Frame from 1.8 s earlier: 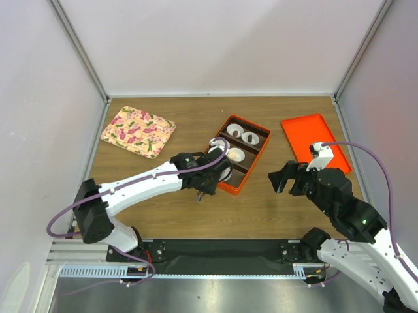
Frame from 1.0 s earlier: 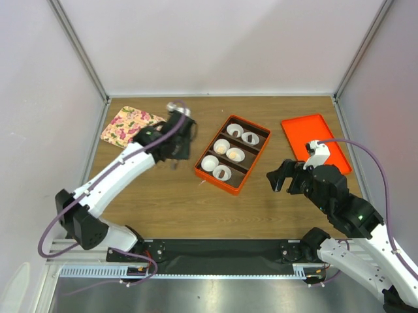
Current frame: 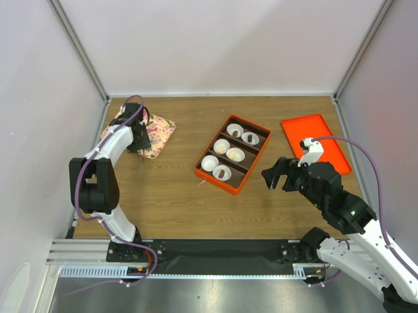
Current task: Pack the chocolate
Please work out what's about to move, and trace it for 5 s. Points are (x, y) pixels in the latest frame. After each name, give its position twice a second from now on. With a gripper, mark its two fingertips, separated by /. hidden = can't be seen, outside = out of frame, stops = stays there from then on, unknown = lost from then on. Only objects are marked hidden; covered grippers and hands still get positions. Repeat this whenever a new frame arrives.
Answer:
metal tongs: (140, 139) (140, 140) (150, 140) (178, 157) (197, 172) (199, 173) (195, 158) (172, 148) (166, 157) (169, 167) (175, 175)
white chocolate piece: hidden hidden hidden (210, 152) (211, 157) (210, 164) (209, 166) stops
robot's left gripper: (136, 151)/(145, 149) (138, 152)/(144, 150) (141, 145)/(147, 144) (182, 162)/(188, 164) (191, 176)/(196, 177) (191, 176)/(199, 179) (192, 162)/(201, 164) (162, 150)/(171, 150) (161, 168)/(170, 167) (162, 176)/(174, 175) (166, 187)/(180, 186)

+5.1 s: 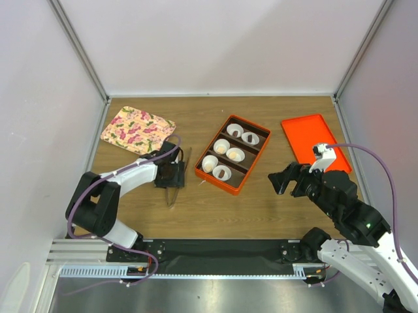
orange lid: (315, 147) (315, 147) (315, 147) (315, 147) (315, 147) (315, 147) (315, 147) (315, 147) (314, 151) (311, 141) (305, 125)
robot's left gripper: (166, 187)/(181, 186) (160, 183)/(182, 181) (152, 140)/(174, 137) (174, 141)/(195, 142) (178, 155)/(197, 159) (175, 162)/(194, 167) (175, 161)/(194, 167) (175, 163)/(194, 169) (175, 162)/(194, 169) (176, 162)/(194, 167) (183, 153)/(200, 158)
robot's right gripper: (269, 175)/(290, 173) (268, 175)/(289, 173) (263, 174)/(284, 173) (268, 146)/(291, 150) (287, 138)/(304, 142) (290, 146)/(300, 147) (293, 152)/(301, 153) (292, 154)/(297, 154) (293, 153)/(293, 153) (293, 140)/(293, 140) (286, 119)/(286, 119)

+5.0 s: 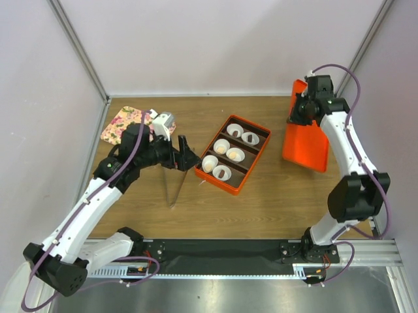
orange lid: (308, 127) (265, 90) (233, 62) (224, 63) (226, 69) (238, 82) (247, 92) (248, 83) (247, 96) (241, 103) (235, 107)
robot's left gripper: (182, 154)/(200, 159) (192, 138)/(201, 137) (202, 130)/(198, 117) (203, 126)/(193, 109) (203, 121)/(190, 104) (202, 116)/(195, 106) (202, 113)/(196, 106) (201, 107)/(200, 105) (204, 107)/(202, 105) (206, 112)/(205, 111) (205, 119)/(204, 117)
robot's right gripper: (288, 121)/(288, 121) (249, 87)/(249, 87) (220, 75)/(220, 75) (211, 76)/(211, 76) (215, 81)/(215, 81) (228, 89)/(228, 89) (234, 104)/(234, 104) (239, 112)/(241, 111) (248, 118)/(258, 124) (251, 119)/(258, 130) (251, 116)/(253, 125)

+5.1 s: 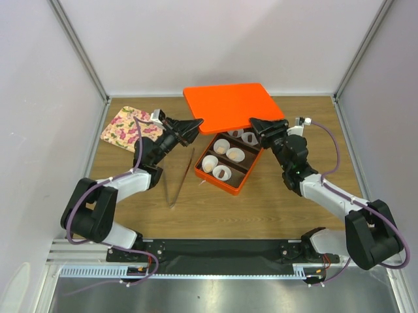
orange lid: (233, 108) (232, 103) (258, 125) (257, 130) (243, 125) (239, 127) (241, 136) (240, 143) (232, 145) (229, 145) (225, 150)
robot's left gripper: (204, 121)/(203, 120) (205, 133)/(204, 130) (197, 148)/(198, 142) (192, 134)/(196, 128) (210, 126)/(213, 122) (215, 126)/(217, 124) (216, 131)/(217, 130) (217, 130)/(219, 129) (214, 129)/(216, 128) (211, 128)/(213, 127) (207, 124)/(211, 124)
robot's right gripper: (251, 118)/(252, 124) (255, 112)/(255, 114) (279, 112)/(279, 113) (275, 113)/(275, 113) (264, 106)/(263, 107) (262, 108)/(261, 109) (262, 122)/(262, 124) (259, 138)/(260, 140) (250, 144)/(252, 147) (247, 144)/(248, 146) (246, 148)/(248, 151)

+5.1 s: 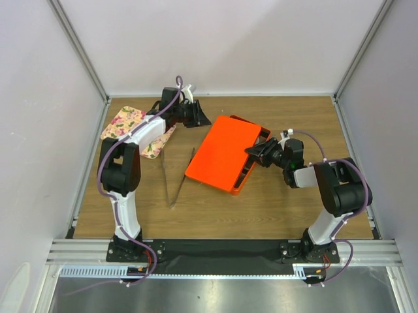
orange lid: (223, 153) (225, 153) (231, 150) (234, 150) stops
robot's left gripper: (207, 124)/(211, 124) (206, 125)/(210, 125) (205, 126)/(210, 125) (207, 129)/(212, 129) (209, 132)/(214, 131) (212, 136)/(218, 135) (212, 138)/(218, 138) (214, 138)/(219, 138) (213, 133)/(220, 133) (215, 136)/(220, 136) (216, 137)/(220, 137)
robot's right gripper: (246, 149)/(248, 152) (248, 149)/(249, 151) (255, 148)/(256, 150) (258, 148)/(258, 150) (259, 150)/(259, 152) (261, 148)/(261, 150) (264, 148)/(265, 152) (263, 147)/(267, 151) (257, 147)/(263, 152) (255, 151)/(262, 156) (256, 151)/(261, 155)

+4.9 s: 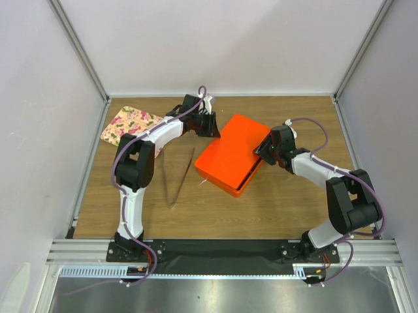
orange lid: (235, 151) (235, 151) (237, 151) (241, 155) (243, 156) (243, 156) (243, 156) (244, 157) (247, 158) (250, 159) (251, 158)
orange chocolate box with paper cups: (236, 157) (237, 157) (238, 157) (240, 160) (242, 161) (242, 161) (242, 161) (244, 162) (247, 163) (250, 164) (251, 164)
robot's left gripper: (216, 137)/(220, 137) (217, 137)/(221, 137) (219, 137)/(223, 137) (222, 139)/(226, 139) (222, 139)/(227, 139) (220, 140)/(227, 140) (223, 142)/(228, 142) (225, 143)/(230, 143) (227, 143)/(232, 143) (231, 144)/(235, 143) (234, 144)/(239, 144)
robot's right gripper: (255, 151)/(261, 155) (257, 151)/(261, 155) (261, 149)/(264, 152) (265, 157)/(267, 160) (266, 158)/(270, 163) (271, 160)/(275, 164) (270, 158)/(272, 160) (272, 159)/(275, 163) (273, 158)/(276, 161) (276, 158)/(280, 163) (278, 163)/(282, 167)

